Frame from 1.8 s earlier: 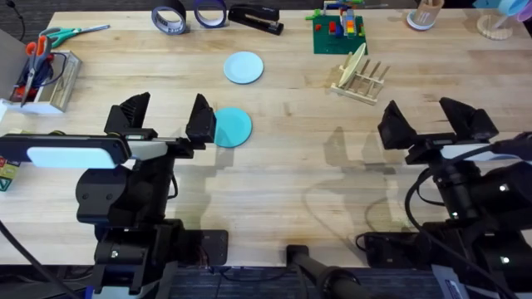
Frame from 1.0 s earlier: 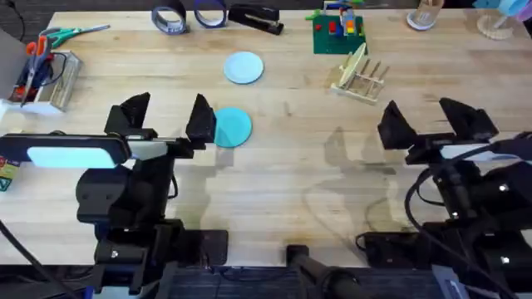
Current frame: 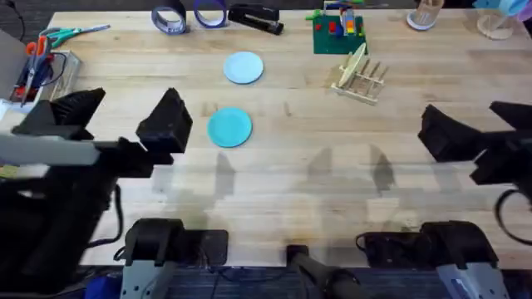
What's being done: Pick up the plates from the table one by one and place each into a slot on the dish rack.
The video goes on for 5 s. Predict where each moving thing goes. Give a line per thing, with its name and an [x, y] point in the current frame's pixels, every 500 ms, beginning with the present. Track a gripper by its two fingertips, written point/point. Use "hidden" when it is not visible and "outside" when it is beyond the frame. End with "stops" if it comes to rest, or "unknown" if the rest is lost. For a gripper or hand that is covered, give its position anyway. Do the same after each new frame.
robot's left gripper: [101, 89]/[165, 87] [111, 88]/[173, 85] [137, 86]/[191, 80] [162, 86]/[208, 79] [191, 83]/[191, 83] [200, 72]/[200, 72] [207, 79]/[207, 79] [214, 91]/[214, 91] [211, 106]/[211, 106] [206, 111]/[206, 111] [208, 114]/[208, 114]
robot's right gripper: [434, 108]/[495, 105] [428, 112]/[486, 109] [430, 82]/[490, 77] [423, 71]/[479, 69] [422, 46]/[476, 47] stops

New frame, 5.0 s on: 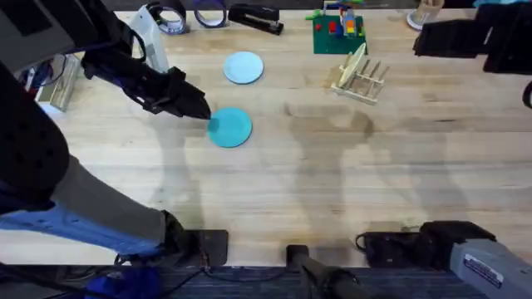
robot's left gripper: [208, 114]/[208, 114] [211, 118]/[211, 118] [221, 121]/[221, 121] stops
robot's right gripper: [422, 45]/[476, 48] [422, 45]/[476, 48] [422, 45]/[476, 48] [418, 45]/[469, 52] [361, 62]/[396, 77] [296, 90]/[330, 104] [267, 102]/[300, 113] [253, 106]/[286, 113] [242, 112]/[273, 118] [231, 117]/[261, 123] [229, 113]/[259, 124]

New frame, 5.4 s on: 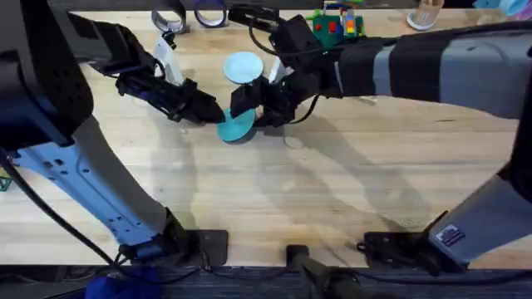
teal plate: [236, 122] [234, 121] [234, 121] [256, 112] [292, 86] [314, 62] [332, 38] [352, 36] [373, 34] [389, 33] [384, 44]
robot's left gripper: [222, 117]/[222, 117] [222, 117]/[222, 117] [222, 118]/[222, 118] [210, 108]/[210, 108] [183, 97]/[183, 97] [150, 94]/[158, 94] [129, 95]/[175, 93] stops
robot's right gripper: [236, 115]/[254, 122] [246, 119]/[246, 119] [245, 120]/[245, 120] [263, 113]/[263, 113] [303, 88]/[303, 88] [335, 50]/[335, 50] [341, 38]/[341, 38] [364, 31]/[364, 31] [394, 25]/[394, 25] [404, 22]/[404, 22] [403, 34]/[403, 34]

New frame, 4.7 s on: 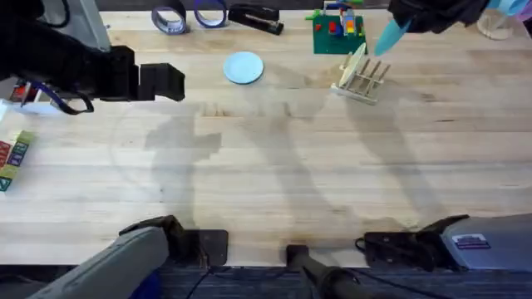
teal plate: [392, 34] [379, 51] [377, 54] [379, 53] [377, 54] [374, 53] [373, 55] [370, 61] [366, 64] stops
robot's right gripper: [410, 23]/[410, 23] [393, 42]/[393, 42] [392, 45]/[392, 45] [393, 45]/[393, 45] [392, 44]/[392, 44] [386, 44]/[386, 44] [384, 47]/[384, 47] [382, 52]/[382, 52] [378, 56]/[378, 56] stops

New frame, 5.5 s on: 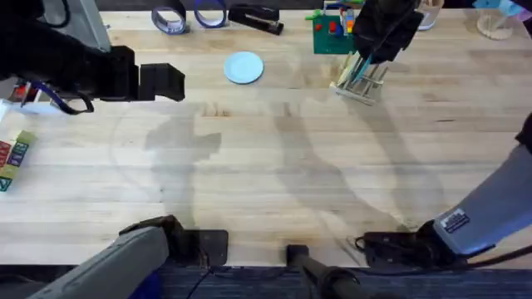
robot's left gripper: [129, 96]/[175, 93] [129, 96]/[175, 93] [129, 96]/[175, 93] [129, 96]/[175, 93] [133, 95]/[178, 92] [181, 59]/[182, 59] [201, 52]/[201, 52] [218, 51]/[218, 51] [221, 41]/[221, 41] [227, 53]/[227, 53] [225, 57]/[225, 57]
robot's right gripper: [372, 57]/[374, 58] [371, 57]/[375, 59] [374, 52]/[379, 54] [361, 33]/[403, 46] [321, 27]/[361, 33] [302, 12]/[339, 19] stops

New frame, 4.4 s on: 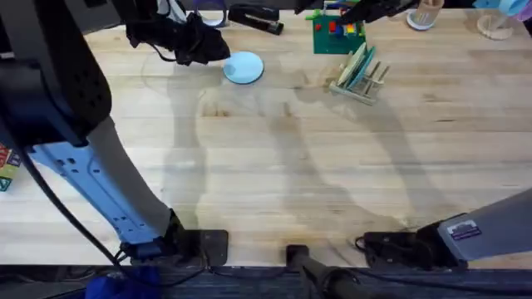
robot's left gripper: [227, 52]/[227, 52] [225, 56]/[225, 56] [225, 61]/[225, 61] [226, 67]/[226, 67] stops
robot's right gripper: [301, 9]/[337, 20] [301, 9]/[337, 21] [301, 9]/[337, 21] [301, 9]/[337, 21] [301, 9]/[337, 21] [301, 9]/[337, 21] [302, 12]/[338, 24] [285, 35]/[321, 43] [263, 55]/[294, 62] [238, 52]/[268, 62] [236, 53]/[264, 69]

